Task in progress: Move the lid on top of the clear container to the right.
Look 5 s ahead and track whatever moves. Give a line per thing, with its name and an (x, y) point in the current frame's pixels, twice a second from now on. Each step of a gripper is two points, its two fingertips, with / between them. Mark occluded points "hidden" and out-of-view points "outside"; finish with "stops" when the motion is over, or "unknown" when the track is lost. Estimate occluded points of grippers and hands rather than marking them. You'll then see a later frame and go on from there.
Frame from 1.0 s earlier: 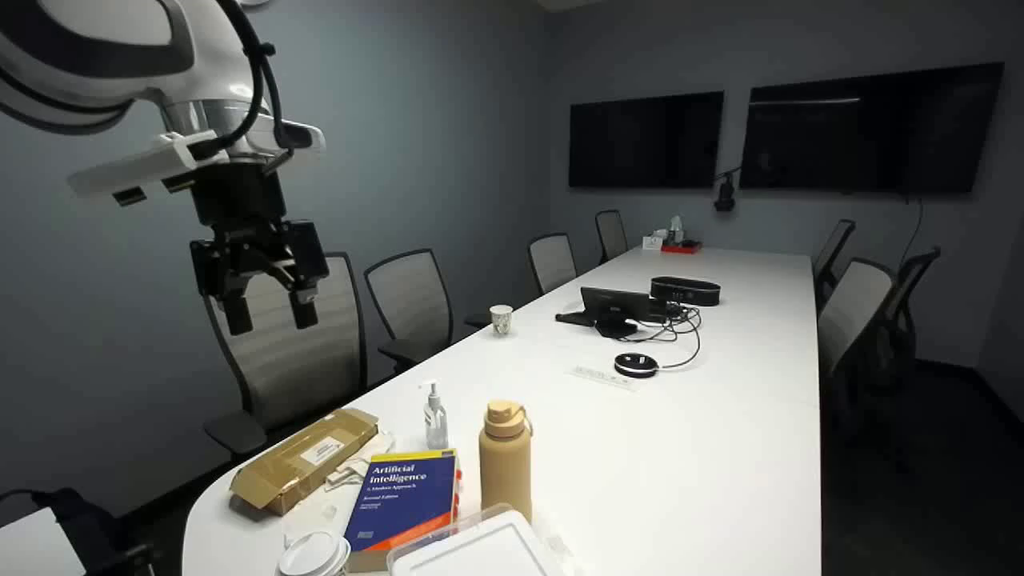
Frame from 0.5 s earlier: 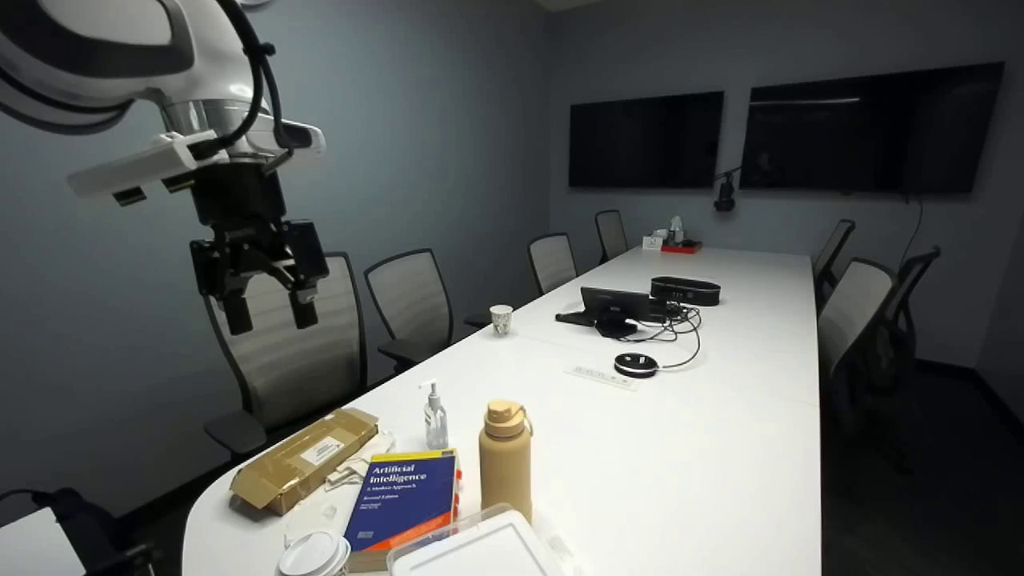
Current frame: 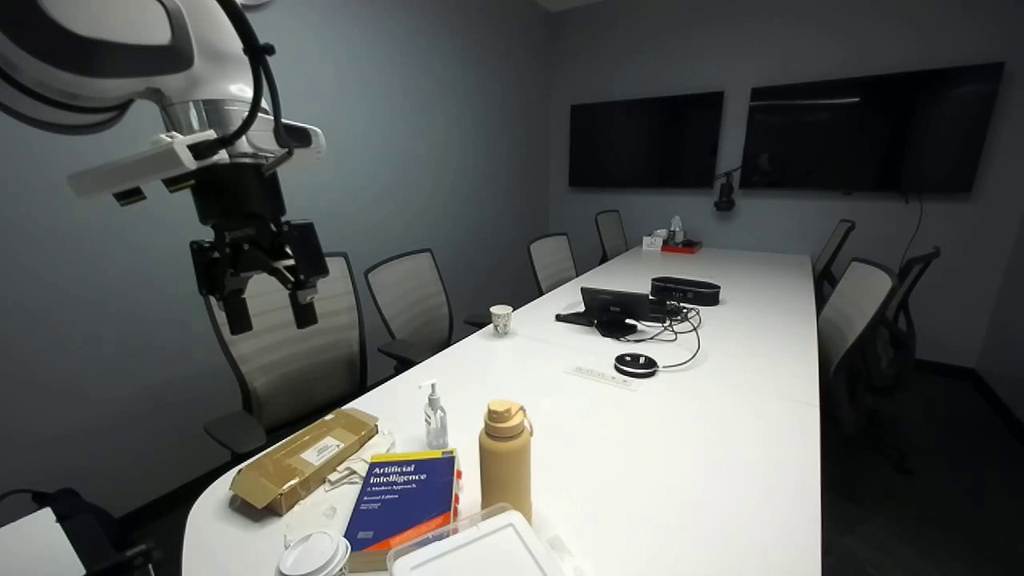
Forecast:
gripper: (310, 325)/(248, 331) (310, 325)/(248, 331) (310, 332)/(253, 335) (393, 383)/(355, 371) (444, 450)/(417, 426) (462, 513)/(442, 480) (468, 558)/(453, 518) (476, 571)/(462, 529) outside/(461, 543) outside/(480, 561) outside

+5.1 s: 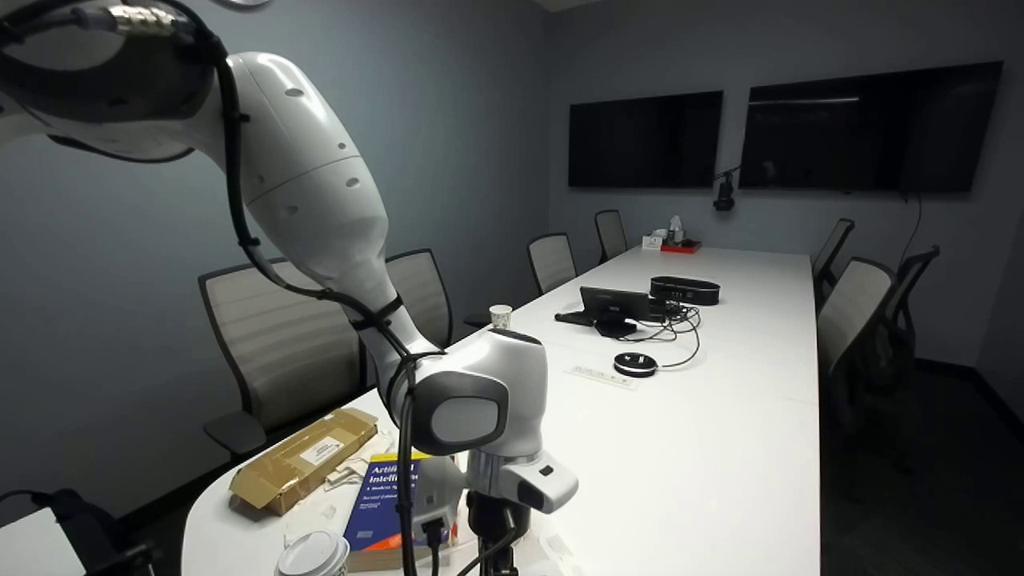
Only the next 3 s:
gripper: outside outside outside outside outside (499, 532)/(488, 490) (446, 396)/(436, 379)

